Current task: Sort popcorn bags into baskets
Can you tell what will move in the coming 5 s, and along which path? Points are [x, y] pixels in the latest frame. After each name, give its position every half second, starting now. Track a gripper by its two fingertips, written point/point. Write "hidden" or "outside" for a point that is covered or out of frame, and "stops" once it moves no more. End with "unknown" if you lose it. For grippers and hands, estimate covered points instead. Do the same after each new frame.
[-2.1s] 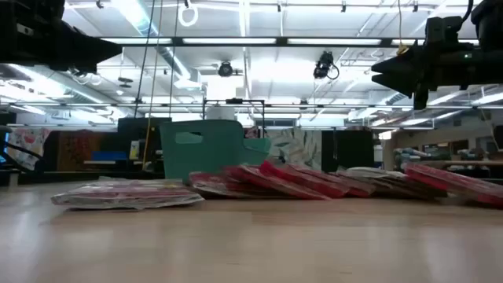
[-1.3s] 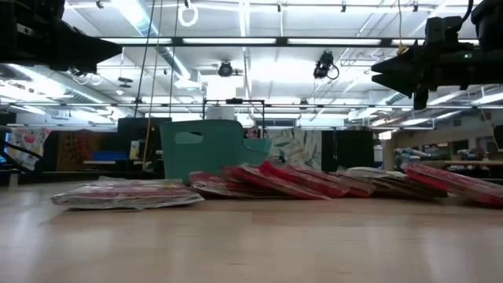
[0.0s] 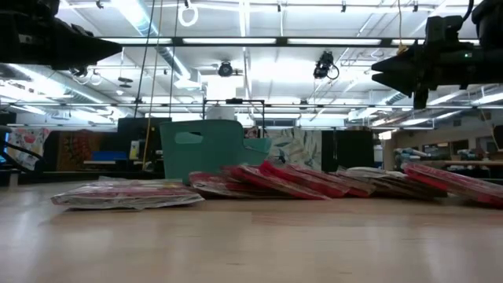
red popcorn bag: [461, 185] [461, 185] [461, 185] [461, 185] [461, 185] [461, 185] [461, 185] [466, 186] [478, 183] [410, 143] [308, 131]
robot's left gripper: [121, 46]/[120, 46] [121, 28]/[119, 26] outside outside [121, 9]/[118, 3] [125, 25]/[119, 11] stops
robot's right gripper: [371, 68]/[371, 78] [380, 31]/[376, 43] [368, 56]/[364, 66] [360, 104]/[359, 110] [366, 114]/[367, 118] [395, 127]/[397, 126] [420, 164]/[425, 151] [431, 184]/[437, 164] [463, 183]/[463, 180] [383, 117]/[383, 117] [294, 96]/[294, 96]

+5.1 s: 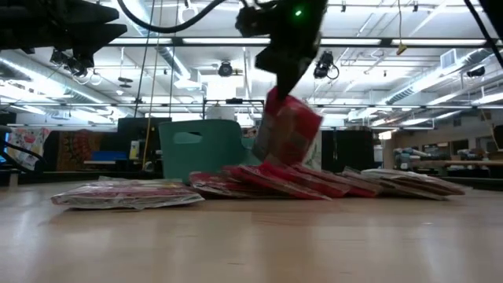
red popcorn bag: [287, 130] [263, 107] [218, 96] [234, 124] [214, 133] [210, 125] [209, 135] hidden hidden hidden hidden
teal plastic basket: [210, 153] [198, 152] [198, 152] [198, 152] [189, 151] [178, 151] [182, 151] [187, 152] stops
robot's left gripper: [126, 26]/[119, 13] [126, 30]/[120, 16] [126, 30]/[120, 17] [126, 31]/[120, 18] [127, 32]/[120, 20] [127, 32]/[120, 20] [127, 32]/[120, 19] [127, 32]/[120, 20] [127, 33]/[120, 20] [127, 34]/[120, 21] [127, 37]/[121, 24]
robot's right gripper: [282, 99]/[282, 99] [259, 70]/[259, 70] [231, 66]/[231, 66] [231, 91]/[231, 91] [207, 116]/[207, 116] [221, 90]/[221, 90] [207, 119]/[207, 119] [199, 128]/[200, 128] [190, 121]/[193, 124] [204, 97]/[208, 99] [209, 97]/[216, 98]

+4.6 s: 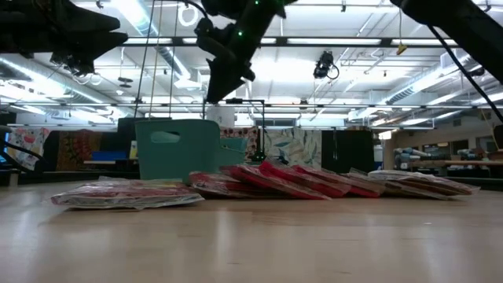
red popcorn bag: [275, 182] [275, 182] [275, 182] [275, 182] [275, 182] [275, 182] [275, 182] [275, 182] [275, 182] [273, 178] [248, 120]
red popcorn bag: [303, 179] [303, 179] [303, 179] [303, 179] [303, 179] [303, 179] [303, 179] [303, 179] [303, 179] [302, 177] [294, 170]
robot's left gripper: [127, 36]/[120, 23] [127, 37]/[121, 24] [128, 37]/[122, 25] [137, 53]/[130, 43] [169, 86]/[165, 82] [203, 119]/[198, 122] [226, 143]/[221, 149] [233, 154]/[221, 167] [248, 165]/[229, 185] [238, 178]/[235, 181] [219, 109]/[218, 109]
robot's right gripper: [208, 99]/[213, 101] [207, 100]/[215, 101] [206, 142]/[221, 139] [265, 107]/[274, 99] [306, 105]/[311, 96] [326, 110]/[331, 106] [342, 111]/[345, 110] [341, 117]/[345, 116] [324, 102]/[329, 104] [324, 97]/[329, 100] [327, 91]/[333, 93]

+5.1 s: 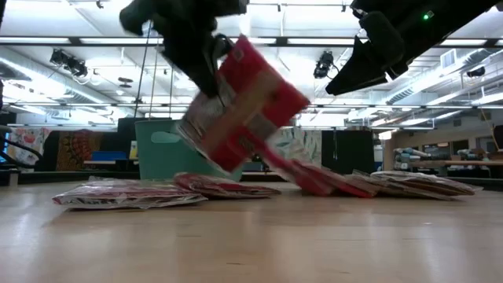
red popcorn bag: [242, 105] [234, 72] [227, 85] [201, 112] [187, 132] [179, 145] hidden hidden hidden hidden hidden
red popcorn bag: [292, 168] [276, 186] stops
robot's left gripper: [218, 96]/[217, 96] [220, 62]/[220, 62] [220, 73]/[221, 73] [199, 101]/[199, 101] [188, 129]/[189, 129] [183, 136]/[184, 136] [196, 124]/[205, 123] [242, 84]/[243, 82] [262, 82]/[260, 82] [282, 107]/[279, 111] [288, 150]/[280, 160]
robot's right gripper: [327, 91]/[333, 93] [329, 94]/[335, 95] [328, 92]/[333, 93] [321, 83]/[326, 84] [335, 98]/[336, 101] [362, 91]/[355, 96] [390, 76]/[376, 85] [389, 85]/[376, 91] [368, 99]/[361, 99] [366, 113]/[362, 111] [365, 101]/[363, 100]

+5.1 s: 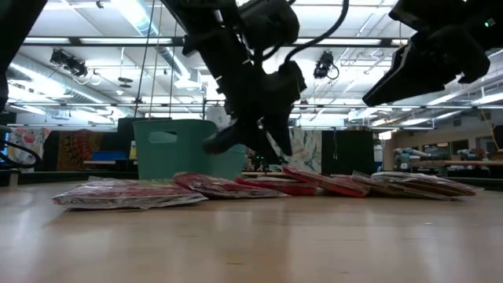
red popcorn bag: [325, 182] [325, 181] [331, 183] [320, 145] [279, 83] [204, 124] [176, 135] [172, 137] hidden hidden hidden
robot's left gripper: [290, 155]/[280, 165] [297, 167]/[284, 176] [297, 173]/[291, 178] [294, 137]/[294, 137] [261, 71]/[261, 71] [197, 110]/[197, 110] [176, 119]/[177, 119] [176, 120]/[177, 120] [211, 106]/[216, 100] [250, 79]/[250, 75] [258, 100]/[256, 99]
robot's right gripper: [366, 103]/[364, 101] [362, 106]/[361, 103] [357, 107]/[356, 103] [357, 108]/[356, 104] [352, 98]/[356, 93] [350, 102]/[354, 97] stops

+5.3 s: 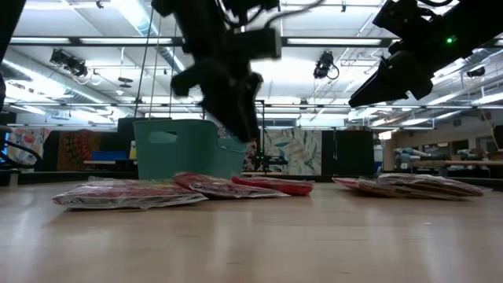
red popcorn bag: [273, 186] [272, 186] [273, 180] [265, 151] [259, 120] [246, 115] [228, 118] [219, 118] [233, 115] [228, 124] [224, 134]
robot's left gripper: [257, 139]/[249, 145] [249, 180]/[236, 191] [242, 186]/[242, 186] [253, 107]/[253, 107] [245, 78]/[245, 78] [231, 84]/[231, 84] [223, 86]/[223, 87] [219, 91]/[219, 91] [229, 82]/[230, 82] [219, 94]/[219, 94] [215, 107]/[215, 107]
robot's right gripper: [350, 104]/[353, 100] [349, 104]/[352, 99] [349, 105]/[351, 100] [348, 105]/[351, 100] [348, 105]/[350, 101] [349, 114]/[352, 109] [348, 117]/[351, 112] [347, 116]/[350, 111] [347, 115]/[349, 111] stops

